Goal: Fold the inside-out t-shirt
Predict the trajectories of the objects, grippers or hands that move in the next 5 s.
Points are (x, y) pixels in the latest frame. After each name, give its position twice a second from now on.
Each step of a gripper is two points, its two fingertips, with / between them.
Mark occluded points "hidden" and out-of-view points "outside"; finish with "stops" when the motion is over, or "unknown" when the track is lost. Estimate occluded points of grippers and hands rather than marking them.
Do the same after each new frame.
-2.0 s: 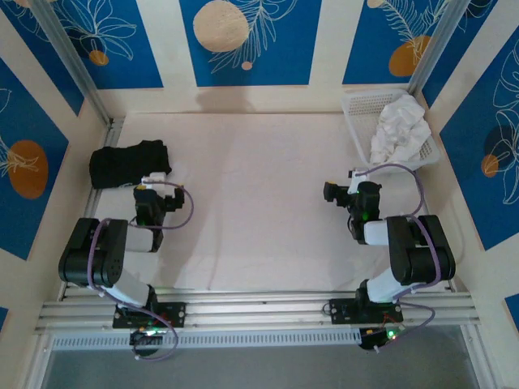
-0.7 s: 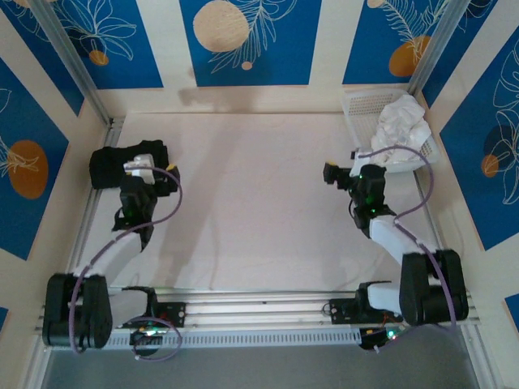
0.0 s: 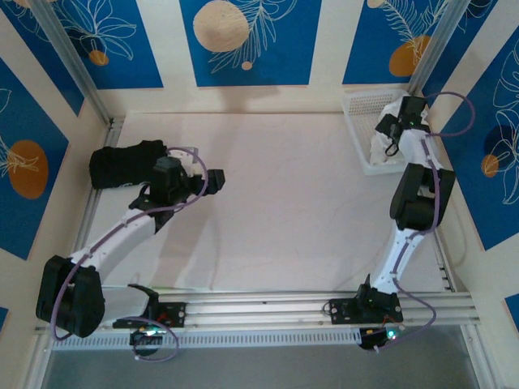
white t-shirt: (400, 132) (397, 133) (362, 77) (298, 105) (249, 195) (248, 195) (247, 189) (248, 175) (250, 164) (248, 170) (247, 177)
robot's left gripper: (196, 172)/(221, 172) (190, 177)/(217, 177) (191, 178)/(217, 179) (170, 184)/(198, 183) (179, 214)/(205, 212) (206, 223)/(224, 224) (222, 214)/(222, 214) (175, 128)/(175, 128) (177, 105)/(177, 105) (165, 112)/(165, 112) (197, 105)/(197, 105)
robot's right gripper: (386, 127)/(407, 140) (380, 132)/(383, 134) (378, 54)/(380, 55) (295, 90)/(297, 90) (278, 186)/(294, 190) (252, 226)/(268, 224) (261, 203)/(262, 203) (304, 110)/(305, 110) (337, 91)/(337, 91) (377, 90)/(377, 90) (296, 52)/(298, 52)

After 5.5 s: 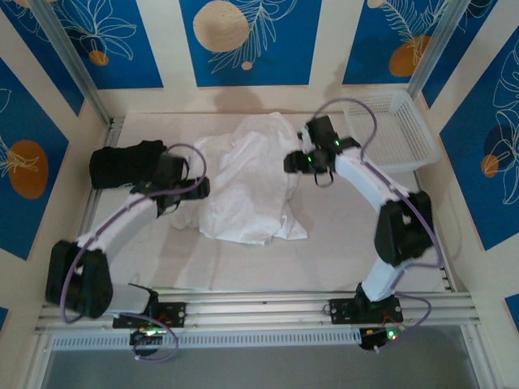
white t-shirt: (245, 183) (245, 183) (247, 181) (257, 174) (259, 188) (259, 182) (257, 183) (254, 184) stops
robot's left gripper: (180, 186)/(204, 185) (172, 212)/(193, 209) (192, 211)/(192, 211) (167, 148)/(167, 148) (128, 119)/(128, 119) (141, 129)/(142, 129) (89, 129)/(89, 129) (167, 101)/(171, 99) (175, 173)/(194, 165) (197, 234)/(216, 231) (204, 239)/(212, 238)
robot's right gripper: (287, 166)/(303, 166) (294, 227)/(310, 228) (299, 222)/(299, 222) (338, 139)/(339, 139) (389, 122)/(390, 122) (376, 120)/(377, 120) (433, 138)/(434, 137) (361, 69)/(363, 69) (323, 151)/(337, 154) (305, 222)/(320, 224) (311, 225)/(320, 227)

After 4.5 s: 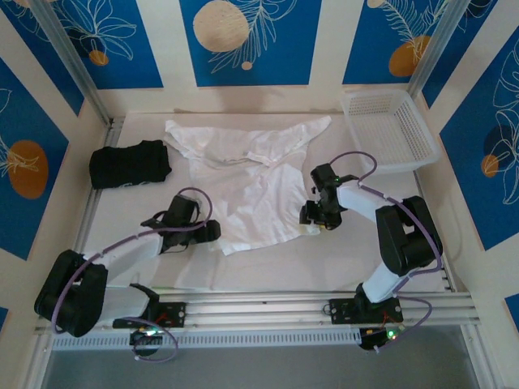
white t-shirt: (251, 182) (251, 182) (251, 182) (260, 182) (283, 184) (296, 197) (305, 213) (315, 229) (312, 226) (309, 223) (295, 207)
robot's left gripper: (197, 234)/(217, 231) (204, 239)/(212, 238) (211, 236)/(211, 236) (204, 220)/(204, 220) (150, 129)/(150, 129) (206, 150)/(206, 150) (230, 189)/(241, 193) (246, 207)/(259, 212) (252, 200)/(265, 205) (256, 201)/(258, 202) (235, 167)/(235, 167)
robot's right gripper: (305, 222)/(320, 224) (311, 225)/(320, 227) (313, 224)/(315, 224) (312, 197)/(313, 197) (339, 116)/(339, 116) (335, 106)/(335, 106) (301, 127)/(301, 127) (306, 136)/(306, 136) (311, 139)/(312, 139) (316, 138)/(316, 138) (326, 128)/(326, 128)

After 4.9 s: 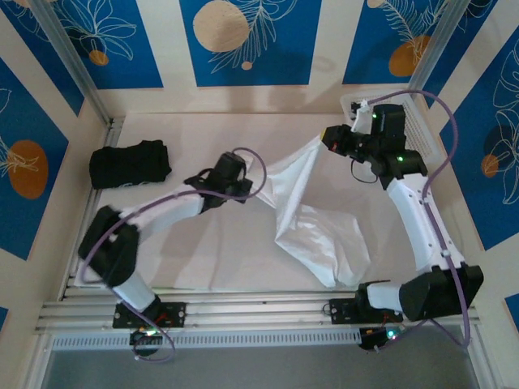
white t-shirt: (307, 220) (247, 154) (256, 173) (242, 113) (247, 126) (255, 183) (256, 188) (257, 191) stops
robot's left gripper: (243, 183)/(243, 183) (156, 117)/(156, 117) (144, 96)/(144, 96) (143, 15)/(144, 15) (158, 128)/(158, 128) (214, 229)/(214, 229) (224, 238)/(236, 244) (253, 219)/(265, 228) (265, 263)/(272, 274) (278, 231)/(287, 242) (261, 242)/(272, 253)
robot's right gripper: (322, 134)/(322, 134) (365, 118)/(365, 118) (363, 103)/(364, 103) (345, 27)/(345, 27) (349, 101)/(350, 101) (333, 194)/(334, 194) (334, 201)/(335, 202) (337, 228)/(338, 228) (342, 234)/(343, 234) (341, 234)/(345, 237) (324, 231)/(336, 236)

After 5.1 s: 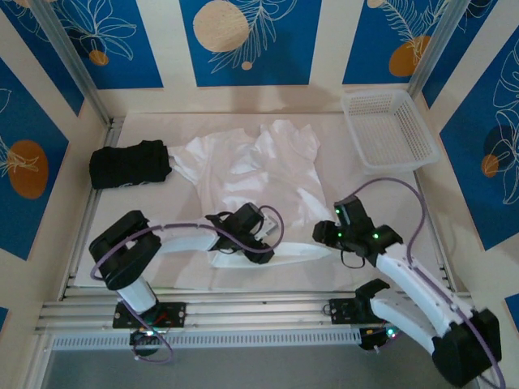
white t-shirt: (259, 194) (258, 199) (257, 201) (257, 201) (257, 201) (257, 201) (257, 201) (256, 201) (255, 200) (255, 199) (250, 186)
robot's left gripper: (259, 245)/(270, 255) (263, 273)/(269, 283) (272, 244)/(280, 257) (272, 246)/(275, 252) (270, 243)/(270, 243) (259, 233)/(266, 241) (266, 237)/(276, 248) (273, 239)/(273, 239) (268, 194)/(268, 194) (265, 190)/(265, 190) (277, 168)/(278, 168)
robot's right gripper: (318, 232)/(331, 235) (308, 247)/(316, 248) (313, 246)/(321, 248) (315, 242)/(323, 245) (315, 242)/(323, 244) (315, 241)/(323, 244) (316, 241)/(323, 244) (311, 240)/(320, 242) (269, 254)/(277, 244) (265, 224)/(271, 217) (248, 192)/(259, 183)

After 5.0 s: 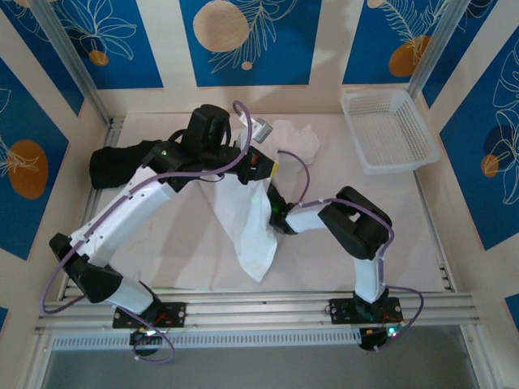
white t-shirt: (250, 186) (247, 170) (250, 170) (253, 175) (253, 194) (261, 184) (253, 187) (255, 186) (261, 183) (267, 184) (276, 197)
robot's left gripper: (278, 168)/(278, 168) (281, 152)/(281, 152) (251, 118)/(251, 118) (186, 117)/(186, 117) (197, 144)/(197, 144) (198, 190)/(198, 190) (186, 198)/(194, 195) (222, 177)/(240, 178) (219, 160)/(219, 160) (202, 179)/(213, 179) (239, 179)/(252, 187)
robot's right gripper: (248, 191)/(259, 183) (244, 173)/(264, 162) (262, 176)/(263, 176) (259, 188)/(259, 188) (254, 161)/(254, 161) (257, 144)/(257, 144) (267, 127)/(267, 127) (263, 139)/(263, 139) (286, 109)/(286, 108) (284, 141)/(284, 141) (279, 149)/(279, 148)

